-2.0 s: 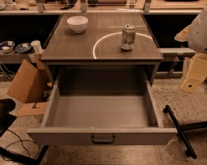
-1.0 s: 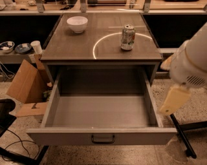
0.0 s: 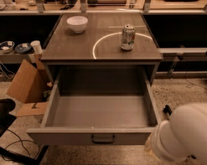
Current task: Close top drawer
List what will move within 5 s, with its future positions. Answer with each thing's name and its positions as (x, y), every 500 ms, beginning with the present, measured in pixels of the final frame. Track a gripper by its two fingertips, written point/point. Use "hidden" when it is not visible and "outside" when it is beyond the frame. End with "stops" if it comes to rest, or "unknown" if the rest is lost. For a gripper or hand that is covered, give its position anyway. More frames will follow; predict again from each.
gray drawer with black handle: (102, 107) (102, 107) (102, 107) (102, 105) (102, 105) (102, 102) (103, 99) (102, 97) (102, 95) (102, 92) (103, 89)
robot gripper with yellow fingers: (146, 144)/(147, 151) (146, 160)/(147, 164) outside (134, 146)/(133, 150) (134, 146)/(133, 150) (132, 140)/(131, 145) (131, 135)/(131, 140) (131, 128)/(130, 132) (131, 121)/(130, 126) (131, 115)/(130, 120) (131, 109)/(130, 113)

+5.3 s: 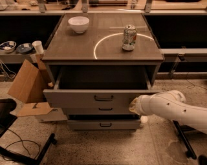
gray drawer with black handle: (103, 88) (103, 86) (103, 84) (102, 83) (102, 82) stops
robot gripper with yellow fingers: (131, 105)/(130, 109) (130, 101)/(129, 106) (129, 97)/(128, 101) (129, 94)/(128, 98) (128, 90)/(127, 94) (128, 87)/(128, 92) (129, 87)/(128, 91) (129, 87)/(128, 91) (129, 86)/(127, 93) (129, 86)/(127, 95) (131, 87)/(130, 94)

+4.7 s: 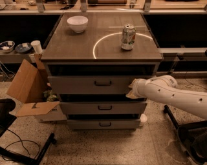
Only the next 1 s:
robot gripper with yellow fingers: (129, 86)/(126, 96) (135, 88)/(134, 95) (149, 91)/(148, 97)

